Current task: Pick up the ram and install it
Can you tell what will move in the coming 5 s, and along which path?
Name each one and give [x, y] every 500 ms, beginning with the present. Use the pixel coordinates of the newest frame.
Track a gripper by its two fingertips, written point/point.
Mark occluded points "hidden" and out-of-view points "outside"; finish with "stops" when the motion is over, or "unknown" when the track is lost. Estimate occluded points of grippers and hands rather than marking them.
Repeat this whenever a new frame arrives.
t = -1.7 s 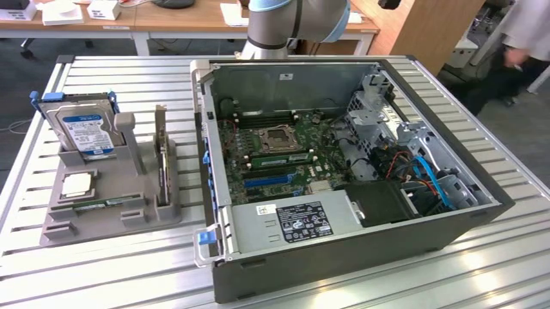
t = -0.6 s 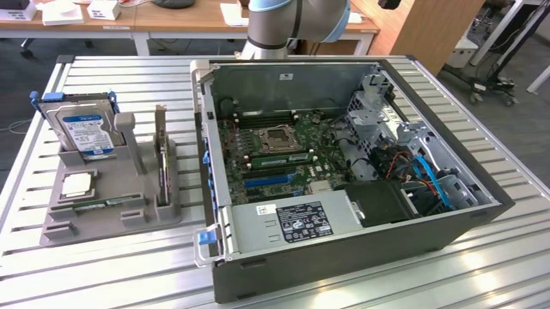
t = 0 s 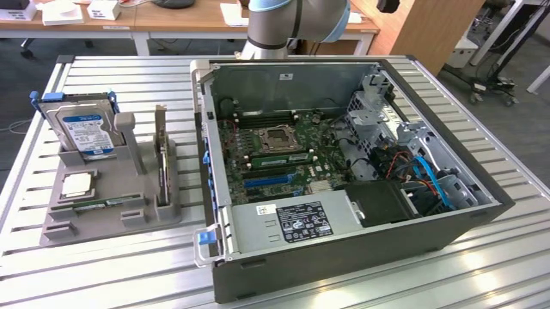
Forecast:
gripper: [387, 5]/[387, 5] [384, 12]/[384, 12] [381, 18]/[381, 18] [378, 26]/[378, 26] [376, 32]/[376, 32] [374, 37]/[374, 37] [371, 43]/[371, 43] [369, 48]/[369, 49] [367, 54]/[367, 54] [364, 59]/[364, 59] [362, 64]/[362, 64]

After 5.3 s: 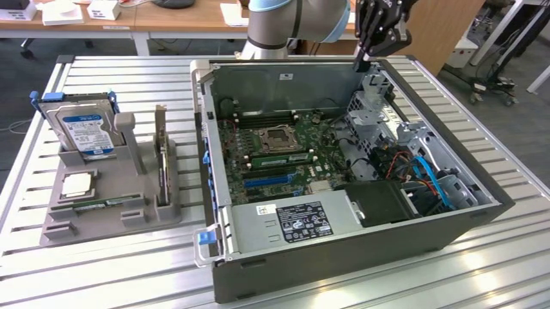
gripper: [360, 67]/[360, 67] [358, 72]/[358, 72] [355, 76]/[355, 77] [352, 81]/[352, 81] [350, 86]/[350, 86] [348, 90]/[348, 90] [345, 94]/[345, 94] [343, 98]/[343, 99] [341, 103]/[341, 103] [340, 103]/[341, 103] [335, 104]/[335, 104]

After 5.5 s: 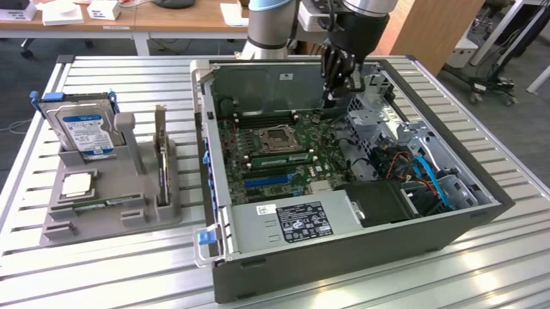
gripper: [327, 105]/[327, 105] [324, 105]/[324, 105] [323, 108]/[323, 108] [322, 112]/[322, 112] [321, 116]/[321, 116] [319, 119]/[319, 119] [318, 123]/[318, 123] [318, 124]/[318, 125] [318, 126]/[318, 126] [318, 128]/[318, 128] [317, 131]/[317, 131]

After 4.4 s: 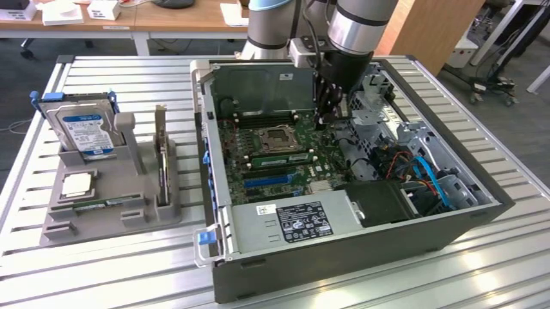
gripper: [318, 127]/[318, 127] [317, 131]/[317, 131] [316, 132]/[316, 133] [316, 133]/[316, 133] [315, 136]/[315, 137] [314, 138]/[314, 139] [314, 141]/[314, 141] [313, 143]/[313, 143] stops

